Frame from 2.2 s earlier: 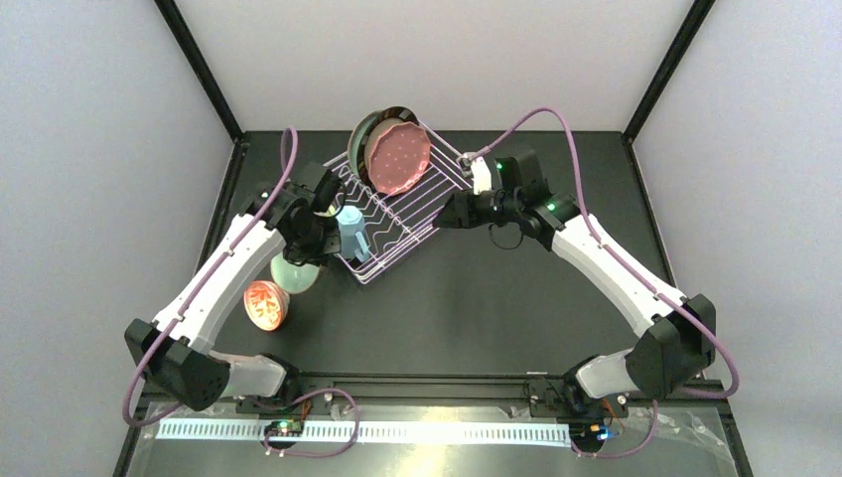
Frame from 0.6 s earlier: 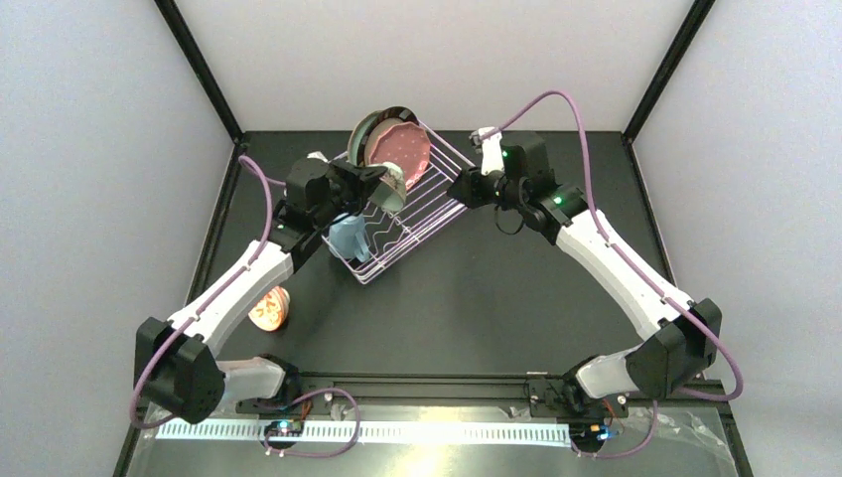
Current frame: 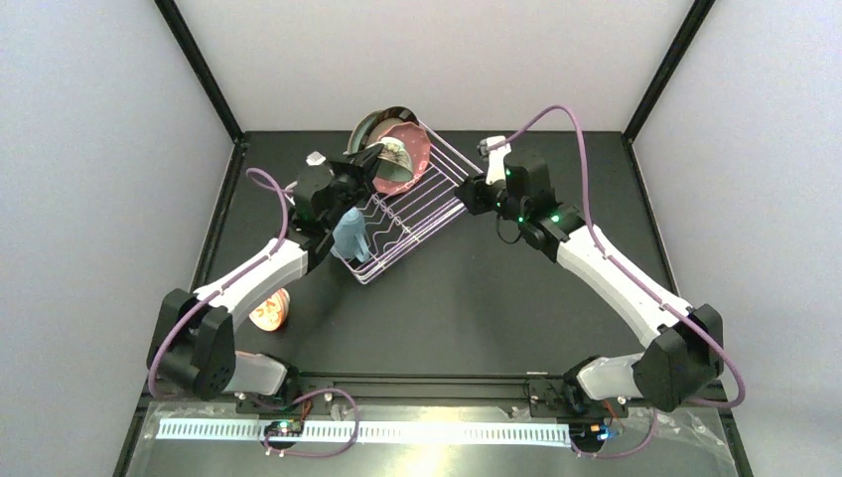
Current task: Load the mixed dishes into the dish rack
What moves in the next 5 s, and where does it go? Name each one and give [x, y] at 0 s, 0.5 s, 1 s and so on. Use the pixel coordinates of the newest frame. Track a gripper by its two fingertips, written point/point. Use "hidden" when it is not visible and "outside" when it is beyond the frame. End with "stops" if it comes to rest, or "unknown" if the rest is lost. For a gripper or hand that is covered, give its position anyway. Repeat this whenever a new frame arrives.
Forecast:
pale green bowl: [392, 159] [407, 154] [422, 149] [429, 148] [428, 149] [429, 147] [424, 153] [418, 153] [417, 153] [419, 159] [423, 167]
left gripper: [383, 145]/[379, 154] [398, 142]/[397, 151] [413, 139]/[415, 147] [421, 140]/[425, 147] [421, 141]/[425, 148] [424, 139]/[428, 147] [420, 143]/[424, 151] [414, 141]/[418, 149] [413, 140]/[417, 148] [414, 147]/[418, 155] [419, 155]/[423, 163]
right gripper: [455, 191]/[459, 199] [470, 194]/[475, 204] [486, 197]/[492, 208] [497, 204]/[503, 216] [500, 219]/[507, 230] [501, 228]/[508, 239] [502, 218]/[508, 229] [496, 202]/[503, 213] [492, 194]/[499, 206] [495, 194]/[502, 206] [501, 198]/[508, 210]

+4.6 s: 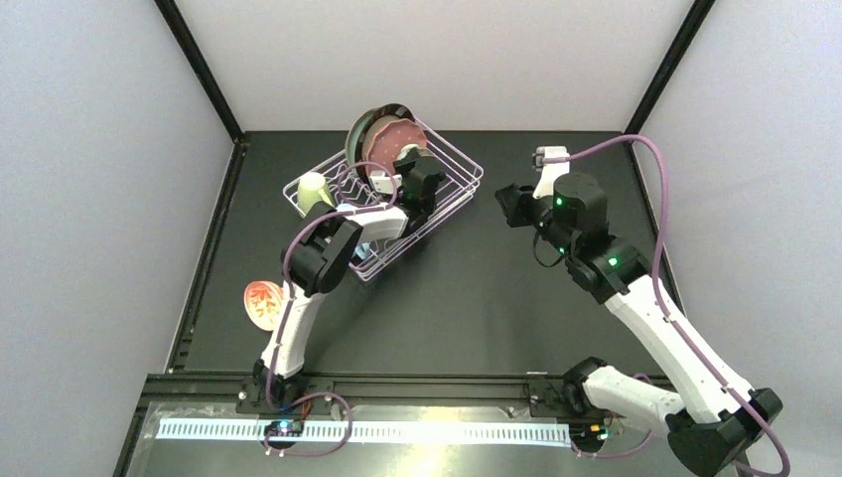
pale green bowl: [420, 161] [424, 169] [422, 173] [421, 178] stops
left gripper: [414, 149]/[418, 157] [420, 157]/[424, 165] [420, 163]/[424, 170] [420, 169]/[424, 176] [420, 174]/[424, 181] [422, 175]/[425, 182] [424, 175]/[428, 182] [425, 175]/[429, 182] [427, 173]/[431, 180] [429, 170]/[434, 178] [429, 166]/[438, 176]
right gripper: [496, 194]/[503, 206] [503, 199]/[509, 211] [504, 202]/[511, 214] [505, 205]/[512, 216] [507, 207]/[514, 219] stops

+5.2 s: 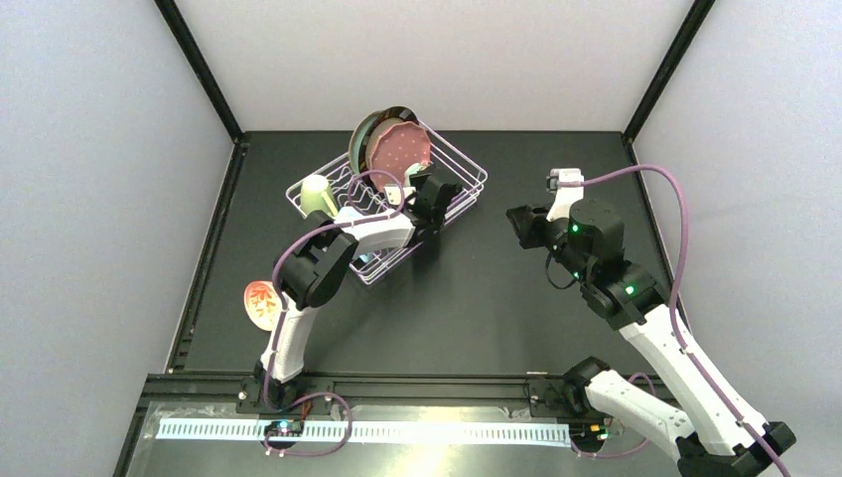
pale green bowl: [426, 181] [427, 181] [428, 181] [428, 181] [430, 182] [434, 184] [438, 198] stops
left gripper: [429, 165]/[439, 175] [431, 165]/[443, 176] [432, 165]/[443, 177] [432, 165]/[444, 177] [432, 165]/[445, 177] [429, 166]/[446, 178] [429, 167]/[446, 181] [399, 156]/[414, 167] [321, 221]/[334, 235] [292, 278]/[308, 290] [292, 298]/[309, 310]
right gripper: [508, 212]/[514, 224] [508, 212]/[514, 224] [509, 213]/[516, 225] [509, 215]/[516, 227] [510, 220]/[516, 232] [510, 225]/[517, 237] [514, 229]/[521, 241] [497, 217]/[504, 228] [464, 207]/[470, 215] [455, 207]/[460, 215] [450, 204]/[455, 212]

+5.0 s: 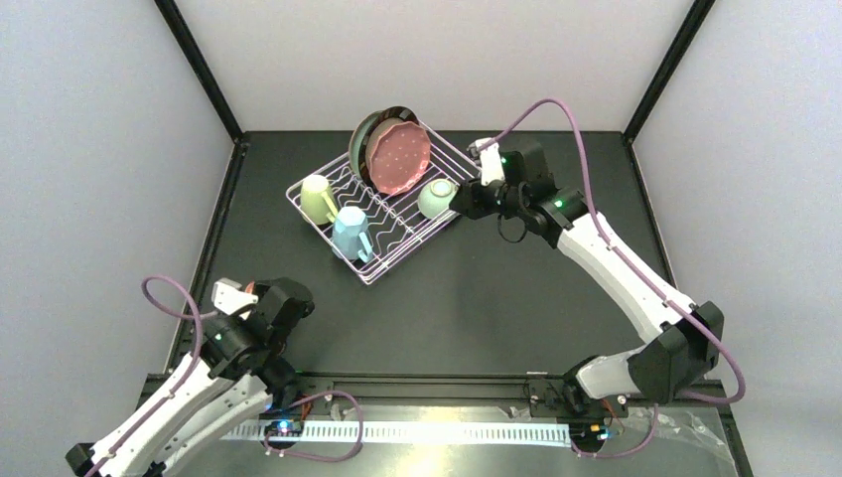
orange and white patterned bowl: [266, 304] [266, 304] [266, 304] [266, 304] [266, 304] [267, 306] [270, 297] [273, 267] [278, 234] [287, 187] [313, 144]
left gripper: [292, 298]/[309, 310] [288, 220]/[308, 227] [274, 246]/[296, 251] [260, 273]/[285, 276] [253, 290]/[279, 290] [265, 290]/[281, 289] [275, 279]/[280, 282] [277, 250]/[277, 256] [278, 218]/[274, 227] [281, 175]/[279, 185] [303, 134]/[300, 145]
right gripper: [450, 204]/[455, 212] [445, 198]/[450, 206] [443, 197]/[448, 205] [442, 196]/[447, 204] [439, 196]/[445, 204] [438, 194]/[443, 202] [438, 195]/[443, 202] [442, 193]/[447, 201] [441, 192]/[446, 200] [421, 191]/[424, 200] [400, 179]/[402, 189]

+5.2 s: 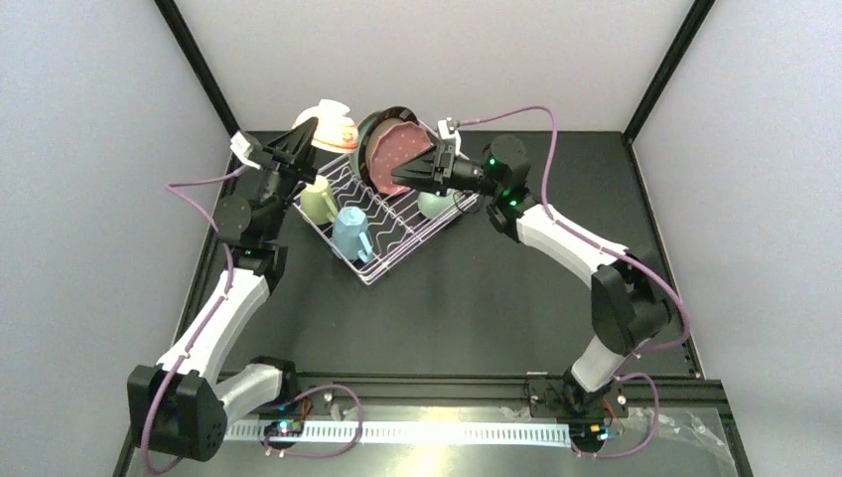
orange and white patterned bowl: [328, 128] [345, 123] [362, 117] [360, 119] [355, 123] [357, 129] [366, 133] [378, 136] [389, 140] [407, 153] [424, 167]
left gripper: [317, 117]/[313, 129] [334, 114]/[330, 126] [350, 111]/[346, 123] [349, 114]/[348, 126] [345, 123]/[349, 133] [359, 140]/[365, 151] [373, 163]/[378, 168] [370, 177]/[377, 183] [359, 184]/[368, 194] [374, 167]/[382, 179] [388, 149]/[395, 163]
right gripper: [392, 171]/[393, 182] [392, 147]/[391, 161] [392, 123]/[389, 140] [390, 122]/[388, 135] [385, 120]/[385, 127] [385, 120]/[386, 126] [389, 121]/[390, 127] [397, 125]/[398, 130] [407, 128]/[409, 134] [422, 140]/[425, 147] [438, 153]/[441, 159]

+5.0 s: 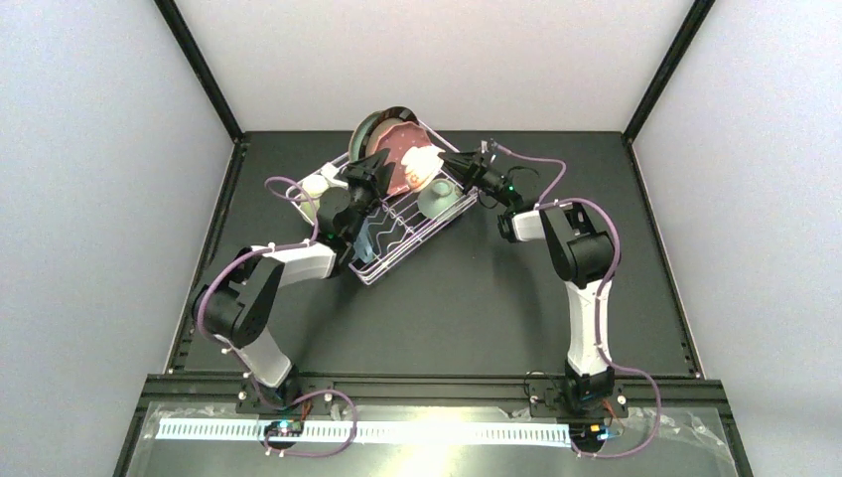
left gripper: [388, 149]/[395, 163] [395, 139]/[401, 154] [404, 128]/[409, 144] [408, 135]/[410, 150] [413, 142]/[411, 157] [417, 149]/[412, 163] [422, 142]/[416, 157] [423, 146]/[417, 161] stops

